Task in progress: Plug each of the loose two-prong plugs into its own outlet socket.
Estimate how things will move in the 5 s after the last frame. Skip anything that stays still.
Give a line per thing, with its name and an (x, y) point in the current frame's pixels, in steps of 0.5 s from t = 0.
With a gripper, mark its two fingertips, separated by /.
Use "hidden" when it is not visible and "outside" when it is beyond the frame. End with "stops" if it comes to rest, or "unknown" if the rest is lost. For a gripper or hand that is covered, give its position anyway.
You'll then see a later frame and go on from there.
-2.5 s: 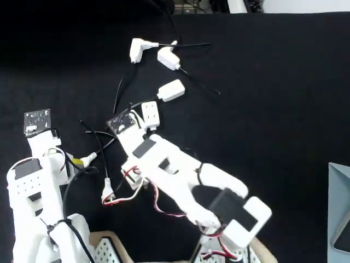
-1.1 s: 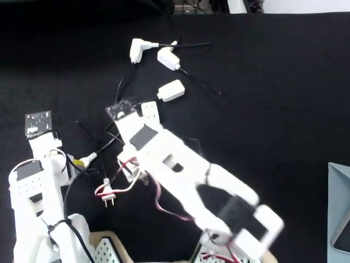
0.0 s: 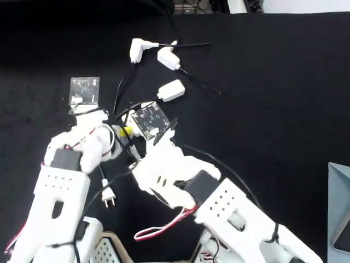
white two-prong plug: (137, 157) hidden (158, 150) (186, 135) (189, 134) (192, 133) (196, 131) hidden hidden hidden (143, 163)
white two-prong plug: (108, 192) (108, 192) (108, 192) (108, 192) (108, 192) (108, 192) (108, 192) hidden hidden hidden (90, 197)
white outlet socket: (150, 115) (150, 115) (150, 115) (150, 115) (148, 116) (146, 118) (144, 119) (141, 139) (137, 159) (134, 180) (135, 178)
white outlet socket: (135, 123) (135, 123) (135, 123) (135, 123) (133, 124) (131, 125) (129, 125) hidden hidden hidden (118, 136)
left gripper: (107, 126)/(133, 130) (109, 132)/(143, 137) (96, 132)/(130, 135) (101, 123)/(126, 127) (116, 116)/(137, 119) (131, 109)/(149, 112) (147, 102)/(160, 104) (143, 123)/(156, 127) (140, 144)/(152, 150) (137, 165)/(149, 173) (86, 152)/(102, 163)
right gripper: (132, 162)/(141, 156) (134, 162)/(143, 156) (153, 153)/(162, 148) (180, 136)/(190, 134) (184, 136)/(194, 133) (187, 135)/(197, 132) (191, 134)/(201, 131) (193, 135)/(203, 133) (195, 137)/(205, 135) (197, 138)/(207, 136) (147, 161)/(155, 156)

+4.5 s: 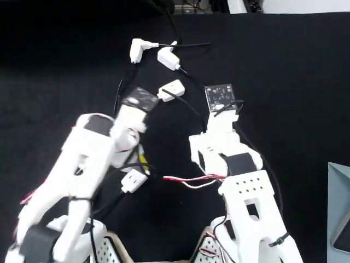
white two-prong plug: hidden (143, 163) (143, 163) (142, 165) (141, 166) (142, 169) (141, 172) (142, 173) (145, 173) (147, 174) (149, 176)
left gripper: (137, 165)/(149, 173) (86, 152)/(102, 163) (79, 163)/(97, 173) (79, 164)/(97, 174) (79, 164)/(97, 174) (79, 164)/(97, 174) (79, 165)/(97, 175) (79, 165)/(97, 175) (87, 166)/(105, 177) (112, 172)/(128, 186) (129, 168)/(141, 183)
right gripper: (197, 138)/(207, 136) (147, 161)/(155, 156) (139, 167)/(148, 161) (138, 169)/(146, 162) (137, 170)/(146, 164) (138, 173)/(146, 166) (138, 175)/(146, 169) (138, 177)/(148, 168) (142, 175)/(155, 164) (159, 162)/(176, 150) (178, 146)/(196, 137)

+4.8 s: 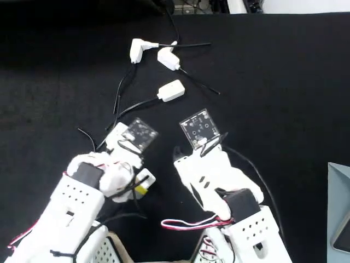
white two-prong plug: (149, 176) hidden hidden hidden hidden (149, 74) (153, 90) (153, 90) (153, 90) (153, 90) hidden
white outlet socket: (141, 181) hidden hidden hidden hidden (137, 79) (139, 84) (139, 84) (139, 84) (139, 84) hidden
white outlet socket: (171, 91) (171, 91) (171, 91) (171, 91) (171, 91) (171, 91) (171, 91) (171, 91) (171, 91) (171, 94) (169, 107)
left gripper: (133, 177)/(146, 193) (123, 154)/(134, 168) (114, 130)/(123, 143) (104, 107)/(111, 118) (117, 70)/(125, 82) (126, 71)/(136, 84) (102, 62)/(116, 75) (112, 70)/(125, 84) (132, 95)/(144, 110) (137, 101)/(147, 113) (141, 111)/(148, 120)
right gripper: (177, 146)/(195, 138) (179, 145)/(198, 136) (182, 143)/(201, 135) (184, 141)/(204, 134) (183, 141)/(203, 134) (183, 141)/(203, 134) (183, 141)/(203, 134) (193, 138)/(213, 132) (227, 126)/(248, 126) (228, 133)/(248, 133) (227, 133)/(247, 133)

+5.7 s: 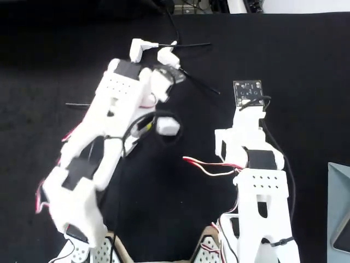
white two-prong plug: hidden hidden hidden (74, 201) (74, 201) (75, 201) (77, 202) hidden hidden hidden (173, 167)
white outlet socket: (167, 126) (153, 153) (144, 168) stops
left gripper: (145, 124)/(149, 129) (127, 152)/(134, 161) (110, 171)/(124, 186) (81, 168)/(100, 176) (79, 179)/(99, 187) (79, 187)/(99, 194) (77, 192)/(98, 199) (65, 181)/(73, 184) (96, 153)/(105, 156) (151, 139)/(161, 142) (138, 127)/(160, 134)
right gripper: (225, 134)/(245, 133) (225, 134)/(245, 133) (225, 134)/(245, 133) (197, 143)/(216, 138) (191, 146)/(210, 140) (191, 146)/(210, 140) (191, 146)/(210, 140) (191, 146)/(210, 140) (216, 138)/(236, 136) (240, 135)/(259, 136) (233, 140)/(253, 140)

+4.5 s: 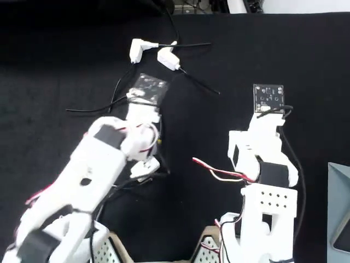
left gripper: (151, 139)/(161, 142) (138, 127)/(160, 134) (85, 141)/(108, 142) (61, 162)/(83, 158) (55, 167)/(79, 160) stops
right gripper: (240, 135)/(259, 136) (233, 140)/(253, 140) (198, 151)/(217, 148) (172, 163)/(191, 161) (167, 168)/(185, 167) (166, 166)/(183, 165) (167, 164)/(180, 164) (170, 165)/(179, 165) (176, 165)/(186, 164) (181, 164)/(190, 162) (181, 167)/(190, 163)

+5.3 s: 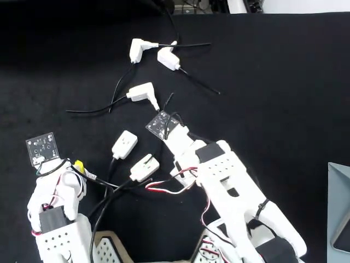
white two-prong plug: hidden hidden (187, 167) (189, 168) (188, 161) (185, 146) (176, 132) (160, 132) (151, 146) (156, 144) (172, 135)
left gripper: (55, 168)/(79, 161) (55, 168)/(79, 161) (55, 168)/(79, 161) (55, 168)/(79, 161) (55, 168)/(79, 161) (56, 167)/(80, 160) (56, 156)/(79, 150) (52, 119)/(73, 113) (102, 119)/(121, 124) (109, 119)/(130, 125) (107, 132)/(126, 138)
right gripper: (181, 169)/(189, 164) (182, 168)/(190, 163) (183, 168)/(192, 164) (184, 169)/(193, 166) (184, 163)/(192, 159) (180, 148)/(189, 144) (171, 134)/(181, 130) (156, 136)/(165, 130) (147, 150)/(156, 143) (152, 148)/(161, 141) (168, 137)/(177, 132)

